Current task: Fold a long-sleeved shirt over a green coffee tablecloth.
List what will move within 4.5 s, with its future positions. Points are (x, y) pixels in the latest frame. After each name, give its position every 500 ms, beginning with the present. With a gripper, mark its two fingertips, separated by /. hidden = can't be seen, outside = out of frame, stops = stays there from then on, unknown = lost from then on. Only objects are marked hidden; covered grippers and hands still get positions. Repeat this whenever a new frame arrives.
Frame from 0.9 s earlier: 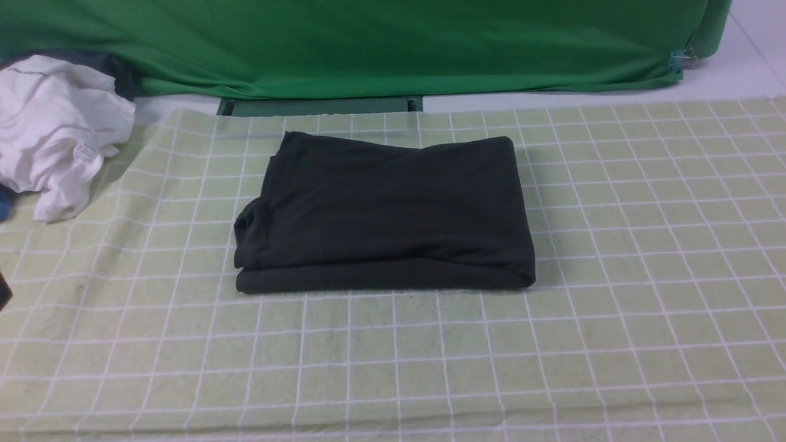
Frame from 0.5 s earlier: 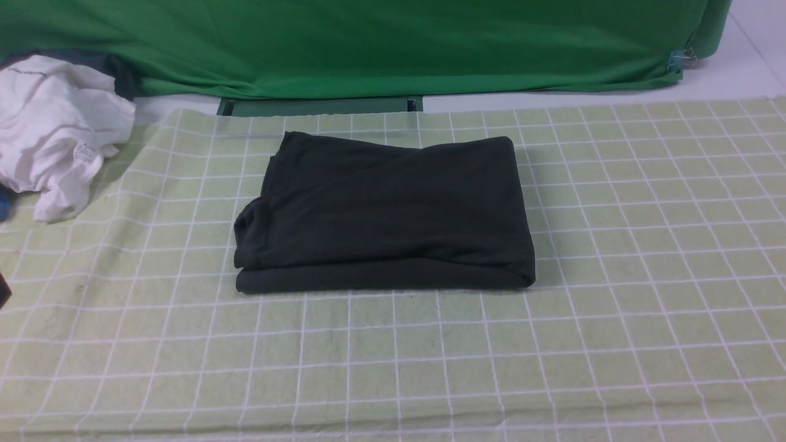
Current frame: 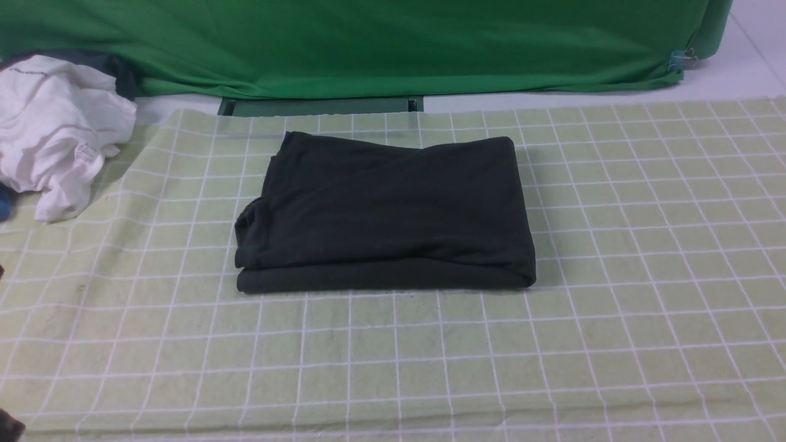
robot's left gripper: outside (5, 350)/(7, 350) (23, 372)/(25, 372) stops

